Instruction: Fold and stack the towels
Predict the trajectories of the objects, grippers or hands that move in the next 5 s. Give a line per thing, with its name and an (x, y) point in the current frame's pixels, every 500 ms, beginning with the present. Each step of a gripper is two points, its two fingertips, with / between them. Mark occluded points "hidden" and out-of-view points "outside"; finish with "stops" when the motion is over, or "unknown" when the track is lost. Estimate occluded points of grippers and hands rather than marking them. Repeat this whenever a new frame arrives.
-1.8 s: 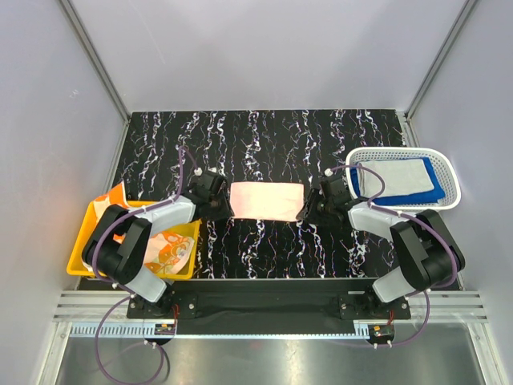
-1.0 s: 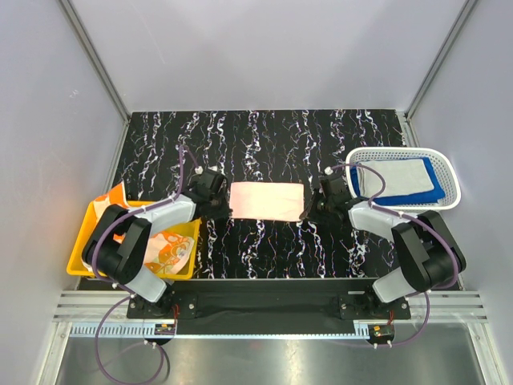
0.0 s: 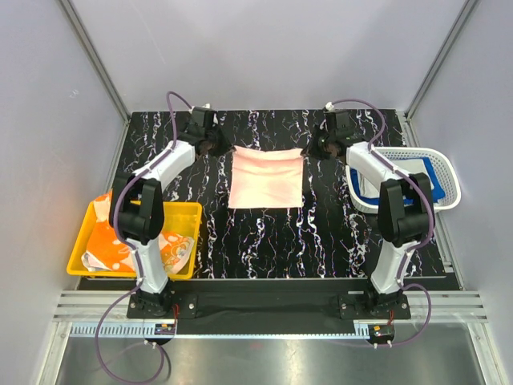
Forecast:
pink towel: (267, 178) (267, 180) (267, 185) (267, 187) (267, 189) (267, 189) (267, 189) (267, 189) (278, 194) (333, 190) (359, 183)
robot's left gripper: (234, 149)/(234, 149) (235, 158)/(235, 158) (232, 181)/(232, 181) (231, 190)/(231, 190) (230, 197)/(230, 197) (229, 201)/(233, 199) (228, 196)/(232, 194) (223, 192)/(227, 191) (212, 207)/(215, 207) (210, 215)/(213, 215) (216, 219)/(218, 220)
robot's right gripper: (302, 154)/(302, 154) (300, 164)/(300, 164) (302, 184)/(302, 184) (303, 191)/(303, 191) (304, 197)/(304, 197) (300, 198)/(311, 202) (298, 181)/(311, 184) (290, 188)/(298, 189) (307, 193)/(307, 193) (354, 178)/(354, 178) (388, 172)/(388, 172)

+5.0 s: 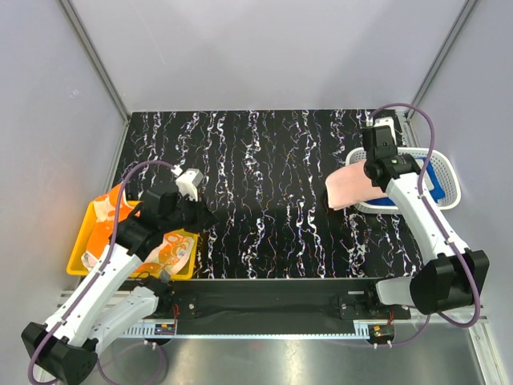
pink towel: (361, 182) (370, 178) (383, 178) (392, 180) stops
orange patterned towel: (132, 237) (132, 237) (132, 237) (132, 237) (132, 237) (133, 237) (135, 237) (139, 235) (148, 229) (154, 227) (157, 228)
robot's left gripper: (216, 220)/(218, 220) (219, 223)/(221, 224) (221, 225)/(223, 225) (221, 226)/(223, 226) (204, 219)/(212, 219) (145, 243)/(159, 227) (142, 253)/(145, 248) (132, 220)/(132, 220) (134, 211)/(134, 211) (147, 220)/(152, 215) (149, 216)/(154, 211)
robot's right gripper: (390, 172)/(390, 172) (404, 162)/(404, 162) (423, 161)/(423, 161) (398, 162)/(427, 167) (347, 153)/(375, 159) (280, 182)/(305, 179) (273, 189)/(297, 186) stops

